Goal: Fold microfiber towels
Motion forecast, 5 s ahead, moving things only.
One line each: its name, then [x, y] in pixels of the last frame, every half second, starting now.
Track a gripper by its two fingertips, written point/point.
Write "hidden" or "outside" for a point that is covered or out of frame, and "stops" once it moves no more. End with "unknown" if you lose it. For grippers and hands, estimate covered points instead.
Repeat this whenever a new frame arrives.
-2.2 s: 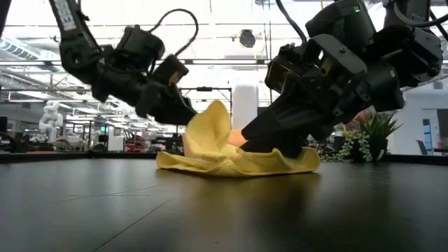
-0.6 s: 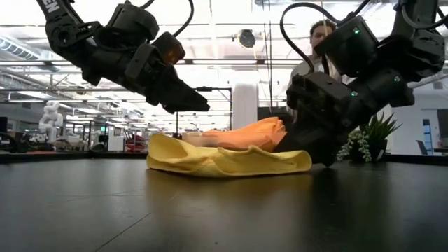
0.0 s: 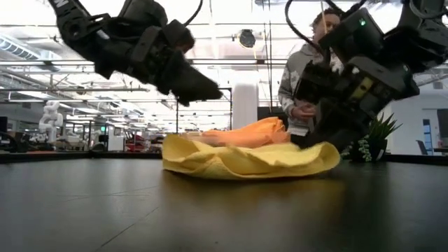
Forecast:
yellow microfiber towel: [247, 159] [249, 151] [244, 146] [242, 150] [242, 152] [244, 139] [247, 126] [248, 117] [246, 122] [243, 127] [242, 130]
left gripper: [221, 96]/[218, 92] [248, 116]/[251, 109] [247, 136]/[258, 129] [236, 145]/[244, 135] [230, 150]/[233, 144] [228, 133]/[231, 128] [226, 115]/[228, 112] [224, 101]/[226, 99] [221, 98]/[223, 96] [218, 95]/[220, 93] [206, 68]/[207, 66]
right gripper: [301, 150]/[299, 148] [293, 130]/[290, 128] [282, 121]/[279, 118] [284, 124]/[282, 121] [289, 132]/[287, 129] [283, 121]/[281, 118] [277, 109]/[275, 106] [273, 100]/[270, 97] [274, 98]/[272, 95] [275, 96]/[273, 94] [288, 72]/[287, 70]

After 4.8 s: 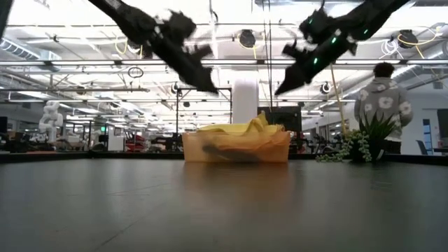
left gripper: [216, 93]/[218, 91] [190, 31]/[192, 27] [146, 26]/[146, 23] [136, 43]/[136, 41] [127, 60]/[127, 57] [127, 71]/[126, 68] stops
right gripper: [276, 95]/[274, 93] [307, 37]/[306, 34] [341, 36]/[340, 34] [339, 56]/[339, 53] [338, 72]/[338, 69] stops

